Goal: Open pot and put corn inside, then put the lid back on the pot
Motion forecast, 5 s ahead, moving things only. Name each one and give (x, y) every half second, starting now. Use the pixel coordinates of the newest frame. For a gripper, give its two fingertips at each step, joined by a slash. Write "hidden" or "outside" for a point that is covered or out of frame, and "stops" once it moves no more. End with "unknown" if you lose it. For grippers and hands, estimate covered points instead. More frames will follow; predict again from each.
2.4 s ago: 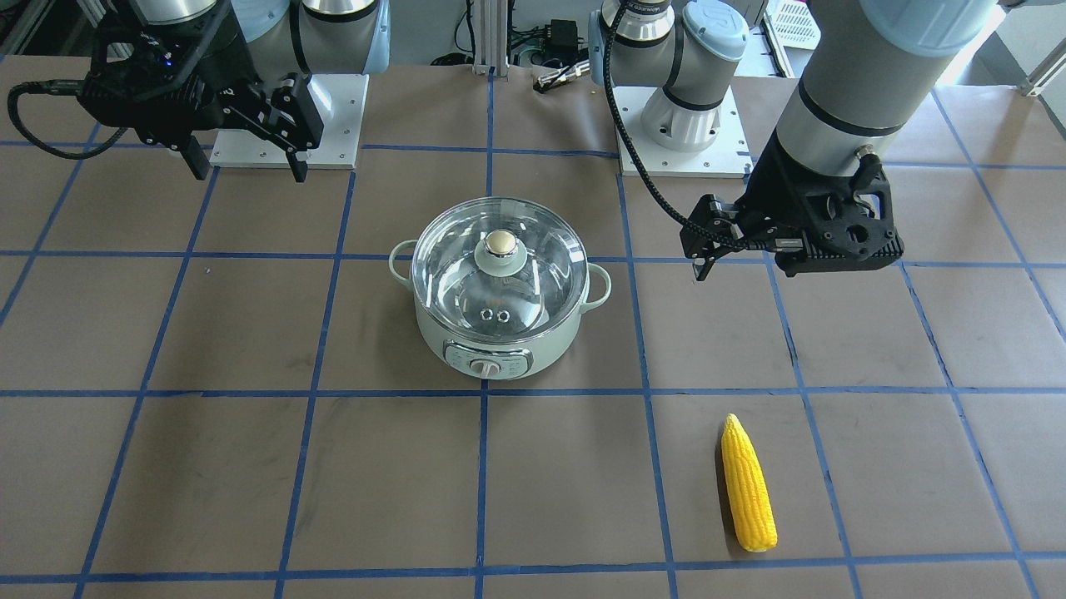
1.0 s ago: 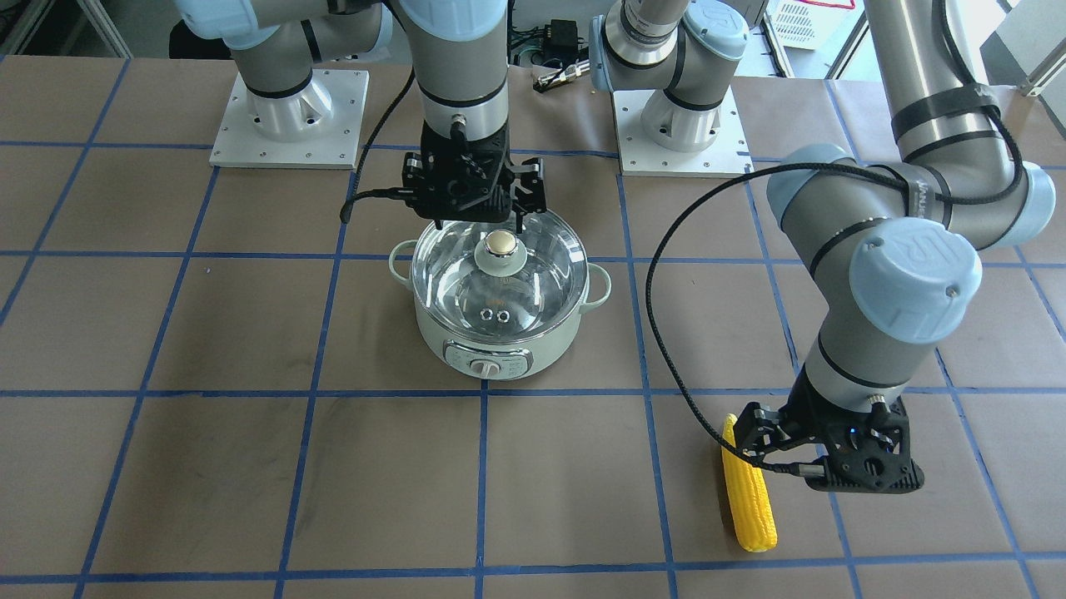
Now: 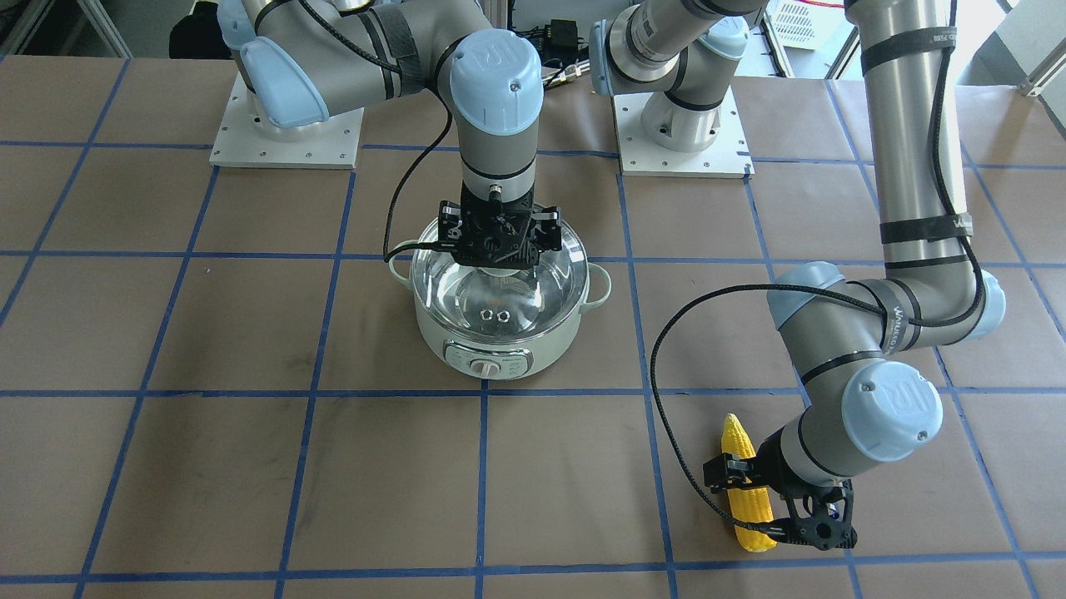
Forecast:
glass pot lid with knob: (500, 266) (500, 266) (500, 266) (499, 265) (494, 254) (426, 244) (350, 233) (275, 223) stops
yellow corn cob: (748, 484) (745, 484) (755, 478) (768, 466) (771, 418) (718, 382) (658, 347) (598, 312) (551, 295) (506, 280) (500, 287)
robot's left gripper: (777, 493)/(714, 488) (763, 495)/(705, 487) (754, 495)/(725, 491) (773, 479)/(743, 479) (772, 430)/(748, 430) (727, 392)/(701, 393) (675, 352)/(648, 351) (603, 325)/(578, 324) (538, 290)/(515, 290) (511, 268)/(489, 267) (506, 261)/(484, 259)
robot's right gripper: (532, 266)/(467, 261) (527, 264)/(468, 258) (518, 265)/(479, 261) (516, 265)/(481, 261) (511, 243)/(474, 239) (480, 228)/(441, 223) (339, 218)/(295, 215) (284, 208)/(239, 205) stops

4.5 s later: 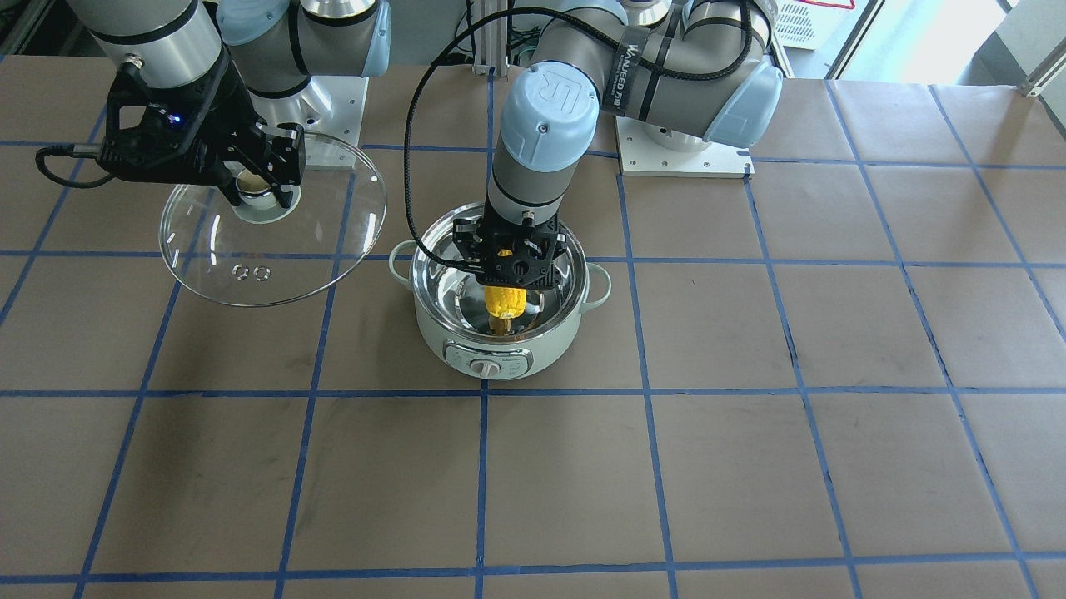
glass pot lid with knob: (273, 220) (274, 220) (275, 220) (284, 221) (366, 229) (432, 240) (475, 253) (499, 260) stops
robot's left gripper: (511, 269)/(489, 267) (506, 261)/(484, 259) (524, 255)/(463, 251) (551, 262)/(485, 257) (637, 281)/(563, 278) (730, 283)/(651, 289) (788, 286)/(710, 299) (803, 276)/(724, 290) stops
robot's right gripper: (285, 205)/(239, 202) (286, 204)/(241, 202) (286, 204)/(241, 202) (288, 204)/(243, 201) (359, 207)/(316, 205) (469, 235)/(429, 231) (515, 252)/(478, 248) stops

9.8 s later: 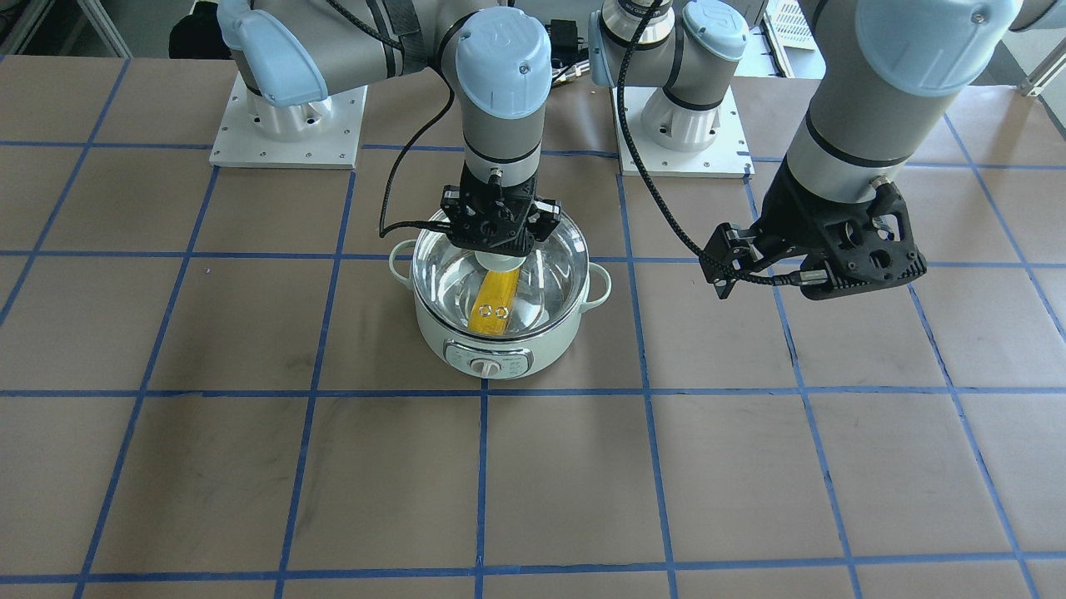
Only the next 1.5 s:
robot's right gripper: (517, 253)/(482, 247) (523, 253)/(474, 245) (526, 245)/(458, 235) (419, 214)/(342, 201)

